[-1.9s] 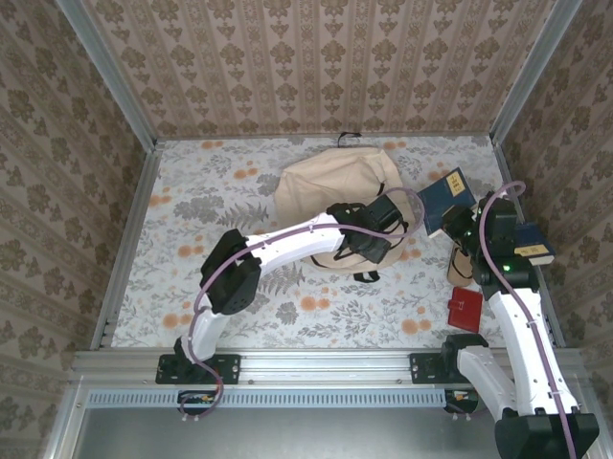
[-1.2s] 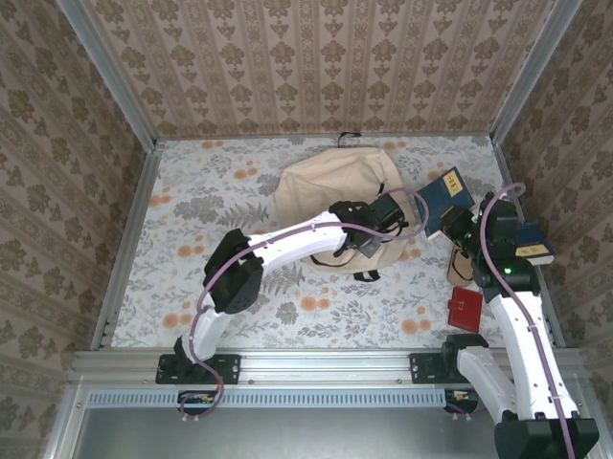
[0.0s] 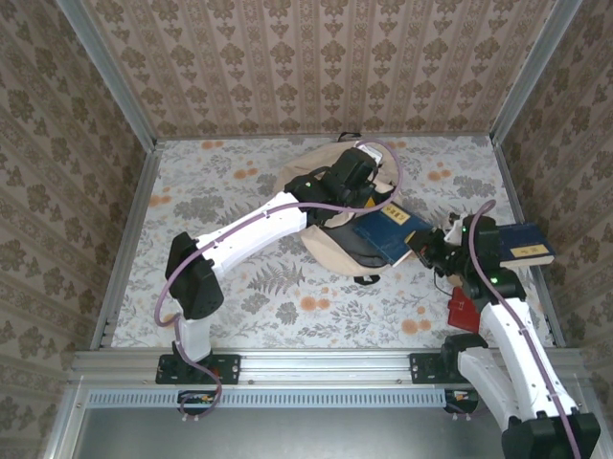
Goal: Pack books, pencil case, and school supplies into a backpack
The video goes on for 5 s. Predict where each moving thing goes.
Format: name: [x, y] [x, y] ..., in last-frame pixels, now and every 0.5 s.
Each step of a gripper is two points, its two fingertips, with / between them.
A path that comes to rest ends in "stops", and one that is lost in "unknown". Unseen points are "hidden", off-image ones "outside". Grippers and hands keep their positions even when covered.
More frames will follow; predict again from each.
beige backpack: [340, 208] [341, 209] [342, 210] [344, 210] [343, 210] [340, 210] [326, 219] [315, 228] stops
blue book with yellow label: [393, 231] [375, 218] [356, 205] [349, 203] [349, 203] [348, 205] hidden hidden hidden hidden hidden
navy book with yellow label: [513, 245] [513, 245] [513, 245] [513, 245] [513, 245] [513, 245] [513, 245] [512, 245] [508, 244] [492, 235] [462, 224]
robot's left gripper: [358, 175]/[358, 175] [357, 176]/[357, 176] [357, 175]/[357, 175] [350, 172]/[350, 172] [344, 169]/[344, 169] [329, 168]/[329, 168] [284, 190]/[284, 190] [258, 196]/[293, 197] [253, 200]/[288, 197] [257, 200]/[290, 197] [262, 201]/[296, 197]
robot's right gripper: [407, 239]/[408, 241] [382, 222]/[383, 224] [367, 206]/[369, 208] [350, 191]/[356, 201] [355, 198]/[365, 214] [369, 213]/[378, 224] [390, 200]/[412, 216] [451, 202]/[477, 224] [471, 218]/[496, 240] [454, 211]/[476, 230] [421, 204]/[443, 220]

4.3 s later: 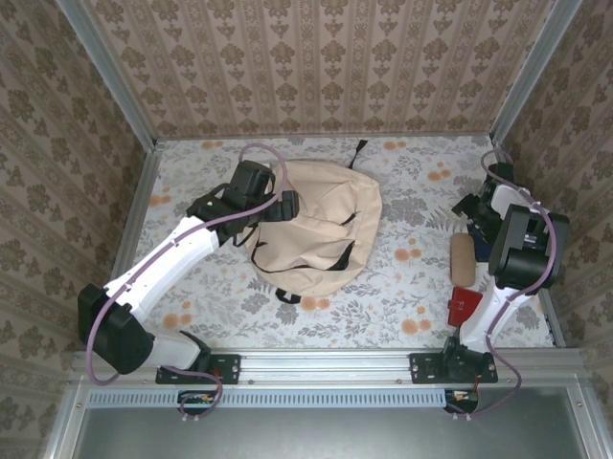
navy book with yellow label: [504, 242] [474, 224] [444, 224] [420, 240] [404, 258] [397, 266] [397, 266] [398, 266] [398, 267] [398, 267] [403, 260]
robot's left gripper: [256, 200]/[290, 197] [259, 201]/[293, 198] [266, 203]/[299, 200] [283, 205]/[315, 204] [312, 210]/[340, 211] [358, 227]/[370, 228] [379, 249]/[389, 250] [374, 259]/[387, 260] [375, 262]/[383, 262] [376, 262]/[382, 262] [377, 254]/[389, 255]
robot's right gripper: [461, 216]/[484, 236] [435, 204]/[457, 222] [405, 211]/[428, 225] [386, 234]/[405, 246] [378, 269]/[395, 278] [415, 261]/[432, 270] [412, 271]/[427, 279] [409, 270]/[423, 278] [410, 273]/[421, 279] [415, 270]/[421, 273] [419, 262]/[419, 262]

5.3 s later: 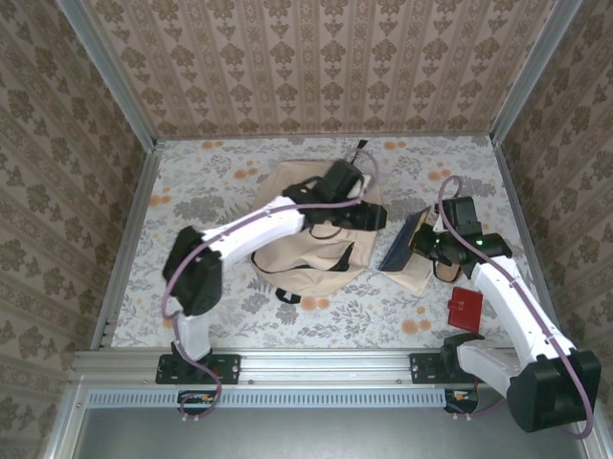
navy book with yellow label: [410, 251] [364, 226] [345, 234] [329, 244] [328, 247] [333, 241] [313, 193] [310, 173] [318, 171] [318, 173] [333, 183]
robot's left gripper: [366, 216]/[384, 217] [302, 223]/[327, 216] [286, 224]/[305, 210] [291, 243]/[309, 231] [307, 244]/[318, 237] [318, 235]/[320, 234] [294, 190]/[295, 189] [293, 175]/[294, 173] [301, 174]/[301, 172] [300, 177]/[301, 175] [298, 193]/[304, 183]
robot's right gripper: [415, 241]/[415, 242] [380, 217]/[380, 217] [334, 216]/[334, 216] [345, 239]/[362, 246] [346, 247]/[356, 252] [346, 245]/[357, 250] [349, 219]/[366, 232] [329, 203]/[336, 223] [325, 192]/[326, 209] [333, 191]/[332, 201] [339, 199]/[339, 201]

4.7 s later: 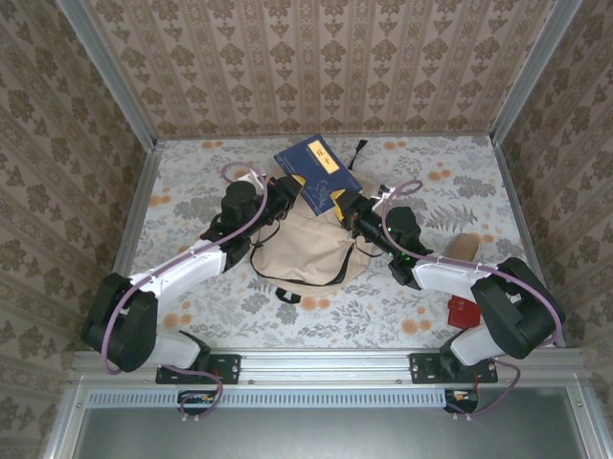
beige backpack: [315, 228] [315, 228] [315, 228] [315, 228] [316, 228] [321, 227] [328, 223] stops
navy book with yellow label: [318, 175] [347, 189] [397, 206] [401, 212] [405, 214] [418, 222] [406, 225] [384, 220] [363, 214] hidden hidden
robot's left gripper: [301, 178]/[302, 177] [286, 221]/[300, 209] [297, 241]/[319, 246] [310, 254]/[329, 265] [320, 254]/[321, 254] [336, 207]/[336, 207] [353, 182]/[353, 182] [357, 178]/[357, 178] [359, 179]/[359, 179] [353, 176]/[353, 176] [351, 173]/[351, 173]
robot's right gripper: [333, 193]/[334, 198] [363, 205]/[364, 207] [406, 222]/[408, 224] [409, 227]/[411, 228] [410, 228]/[412, 230] [432, 235]/[434, 237] [411, 240]/[413, 241] [395, 246]/[397, 248] [370, 226]/[371, 229] [353, 215]/[354, 217] [339, 201]/[345, 213]

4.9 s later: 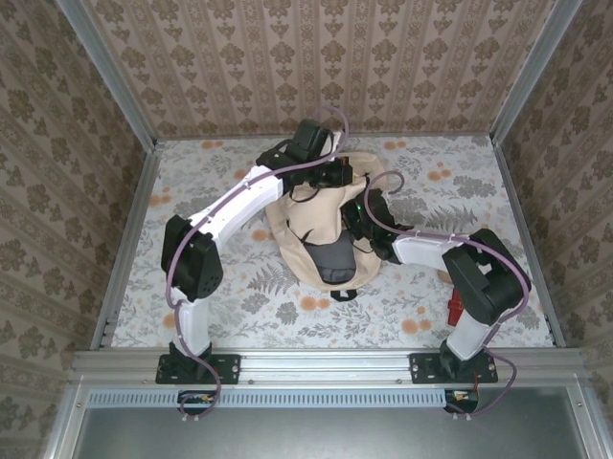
beige backpack: [329, 220] [330, 220] [331, 221] [332, 221] [332, 221] [333, 221] [339, 219] [345, 217] stops
robot's left gripper: [352, 173]/[352, 173] [352, 173]/[352, 173] [336, 179]/[353, 177] [274, 215]/[292, 210] [278, 237]/[285, 235] [281, 242]/[290, 239] [295, 242]/[296, 241] [307, 239]/[307, 239] stops
robot's right gripper: [342, 203]/[346, 210] [351, 211]/[358, 225] [386, 223]/[397, 239] [378, 231]/[396, 241] [331, 254]/[349, 257] [329, 258]/[347, 261] [359, 250]/[376, 256] [347, 252]/[364, 256] [325, 254]/[337, 262] [323, 251]/[332, 258] [319, 250]/[327, 256]

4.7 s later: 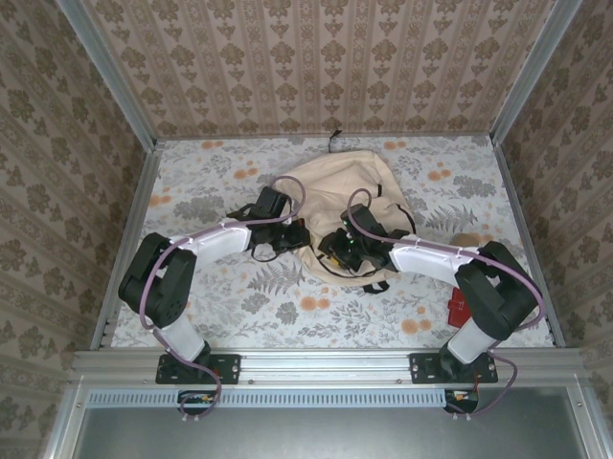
beige backpack: [346, 217] [346, 217] [346, 217] [341, 218] [333, 218] [324, 221] [316, 223] stops
robot's left gripper: [311, 239]/[311, 239] [311, 239]/[311, 239] [307, 240]/[307, 240] [300, 237]/[300, 237] [274, 228]/[274, 228] [255, 224]/[255, 224] [237, 236]/[252, 225] [259, 250]/[272, 232] [270, 249]/[274, 243] [271, 251]/[272, 250] [270, 250]/[271, 249]
robot's right gripper: [321, 249]/[329, 256] [321, 250]/[324, 253] [330, 255]/[330, 255] [351, 261]/[352, 261] [369, 252]/[369, 252] [328, 255]/[329, 255] [294, 251]/[295, 251] [290, 255]/[290, 254] [309, 261]/[309, 261] [339, 257]/[339, 257] [353, 251]/[354, 251]

